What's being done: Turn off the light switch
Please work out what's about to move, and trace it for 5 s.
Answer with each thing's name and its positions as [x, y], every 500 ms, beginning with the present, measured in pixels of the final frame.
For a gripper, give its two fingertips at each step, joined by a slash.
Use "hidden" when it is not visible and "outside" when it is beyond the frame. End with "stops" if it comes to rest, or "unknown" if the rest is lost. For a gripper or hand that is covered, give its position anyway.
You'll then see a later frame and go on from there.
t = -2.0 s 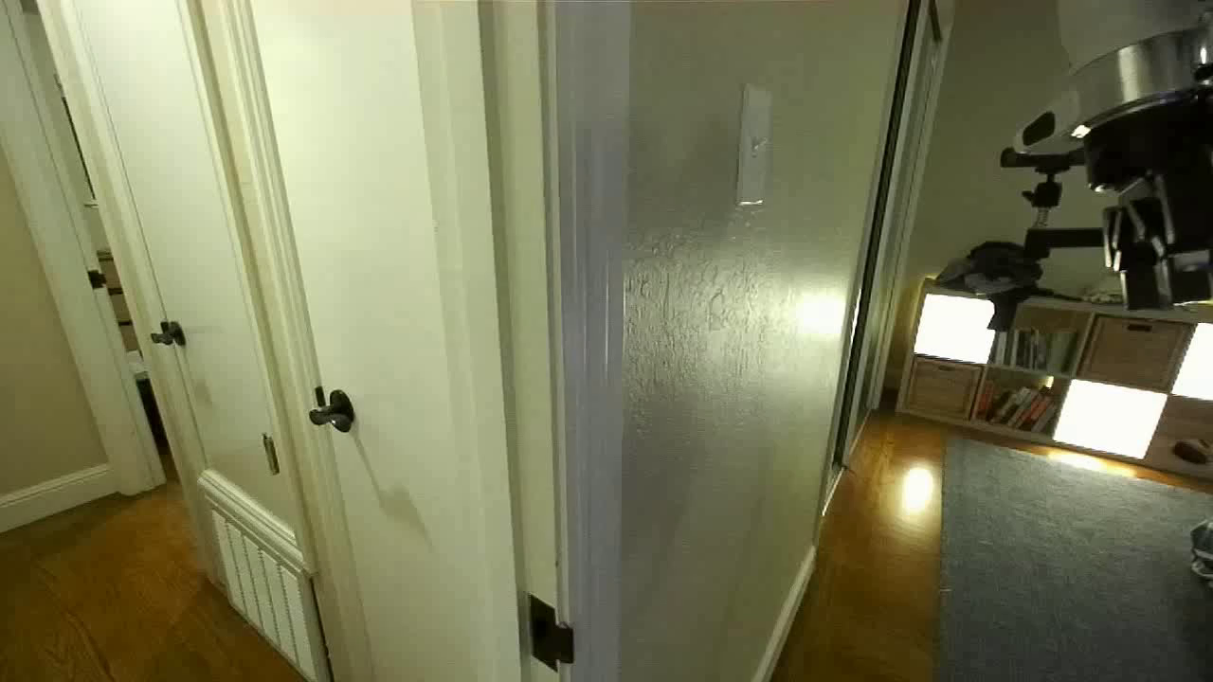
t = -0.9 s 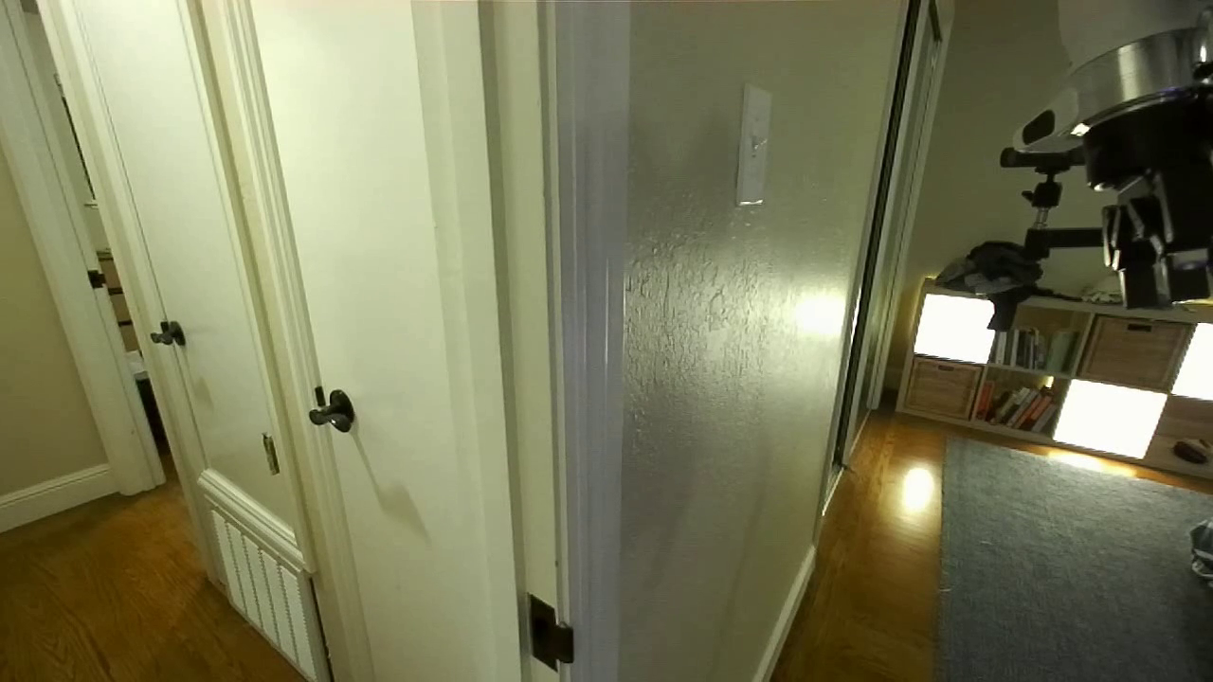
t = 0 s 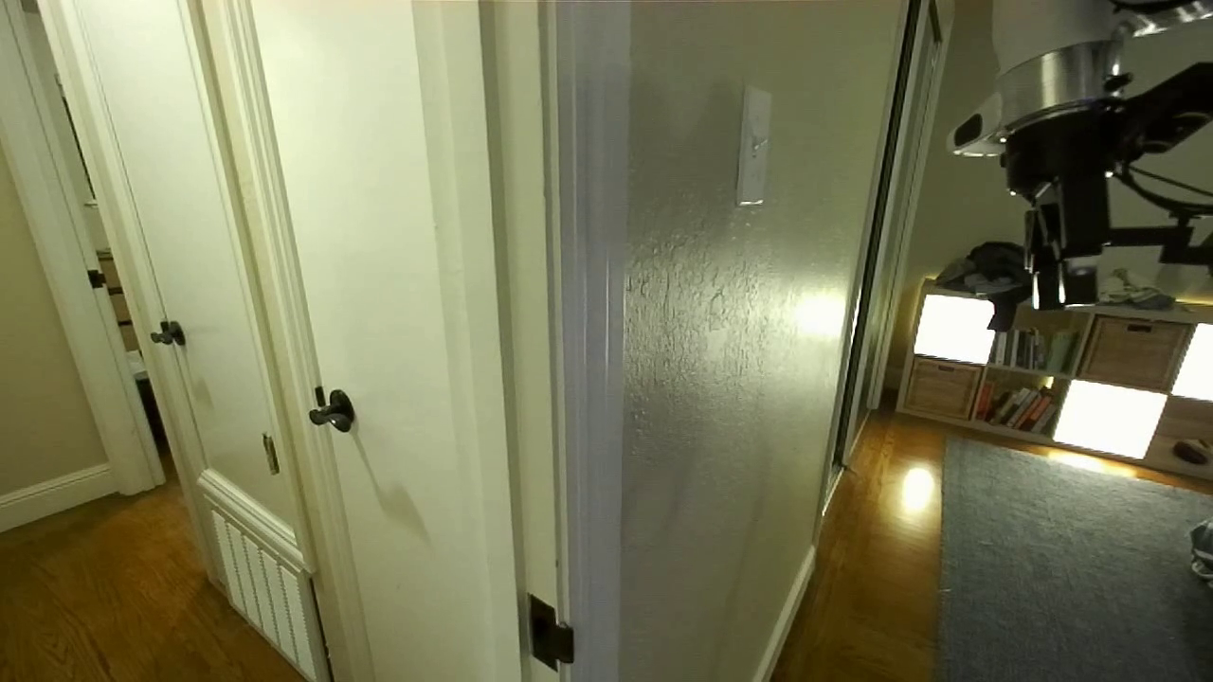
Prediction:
gripper: [1053, 313]/[1080, 309] [934, 294]/[927, 299] [931, 296]/[923, 302] [894, 284]/[880, 291] [871, 247]/[843, 249] [863, 220]/[825, 218] [858, 215]/[820, 213] [834, 189]/[802, 186] [810, 150]/[776, 143] [787, 128]/[772, 125] [770, 116]/[769, 115]

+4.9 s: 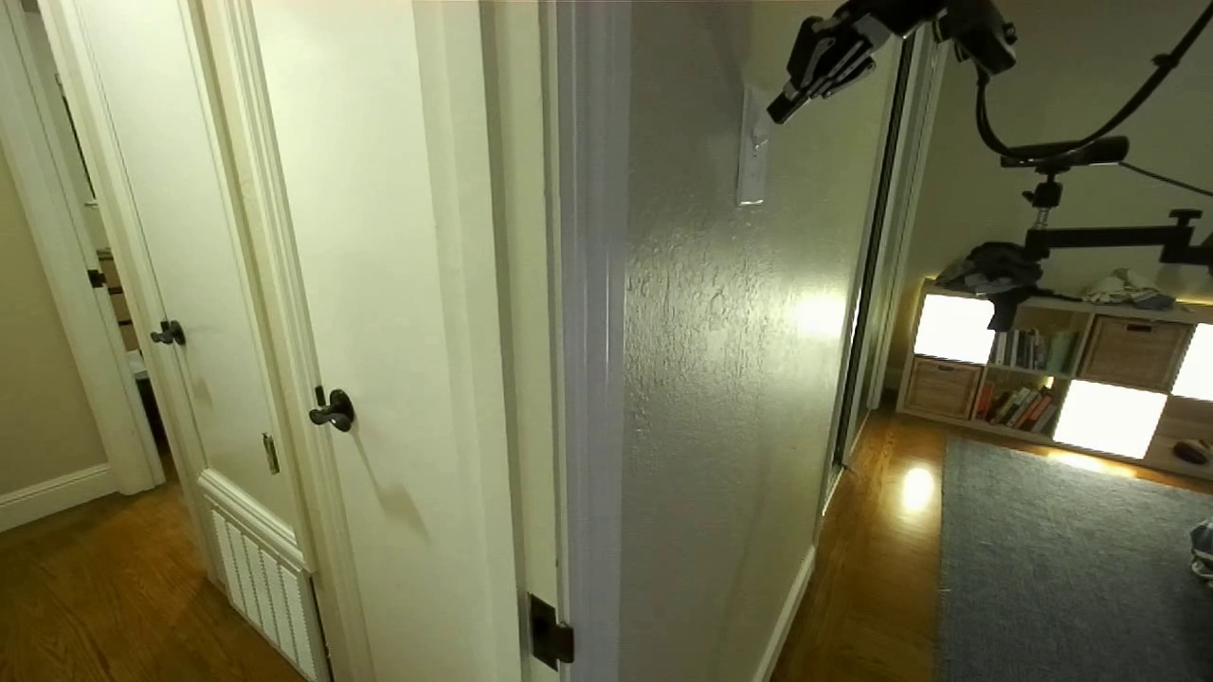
gripper: [773, 117]/[772, 117] [760, 118]/[757, 117] [772, 135]/[769, 134] [769, 136]/[767, 135] [766, 126]/[764, 125] [765, 128]/[762, 127] [764, 135]/[761, 133] [763, 155]/[761, 154] [764, 155]/[761, 154] [792, 168]/[790, 167] [857, 205]/[856, 203]

